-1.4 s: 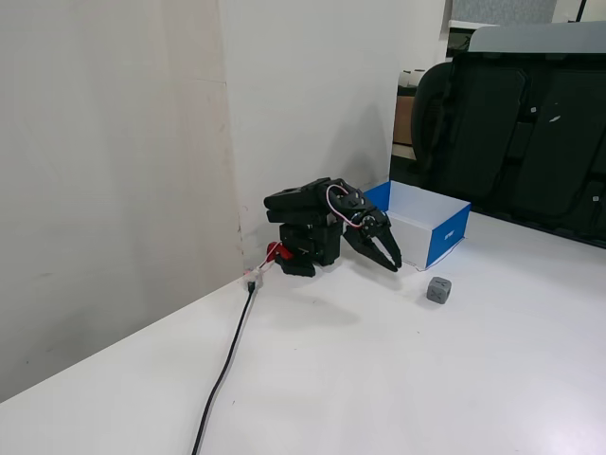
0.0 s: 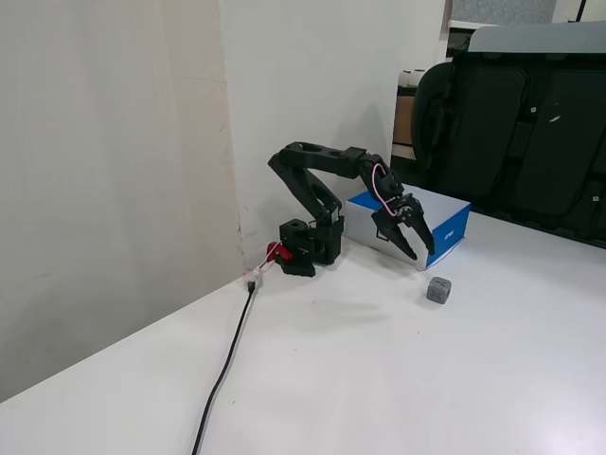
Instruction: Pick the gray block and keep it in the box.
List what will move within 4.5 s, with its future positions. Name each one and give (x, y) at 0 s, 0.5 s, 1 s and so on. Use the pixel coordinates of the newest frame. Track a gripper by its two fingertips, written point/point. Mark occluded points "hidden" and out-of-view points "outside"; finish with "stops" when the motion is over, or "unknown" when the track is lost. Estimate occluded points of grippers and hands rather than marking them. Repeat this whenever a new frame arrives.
gray block: (438, 290) (438, 290) (438, 290) (435, 255) (425, 186) (403, 204) hidden hidden hidden hidden
black robot gripper: (416, 259)/(433, 254) (420, 274)/(445, 273) (425, 289)/(457, 293) (425, 256)/(447, 259) (420, 185)/(440, 178) (411, 172)/(428, 165) (425, 176)/(429, 174) (421, 232)/(425, 228) (407, 263)/(410, 258) (400, 268)/(404, 263)

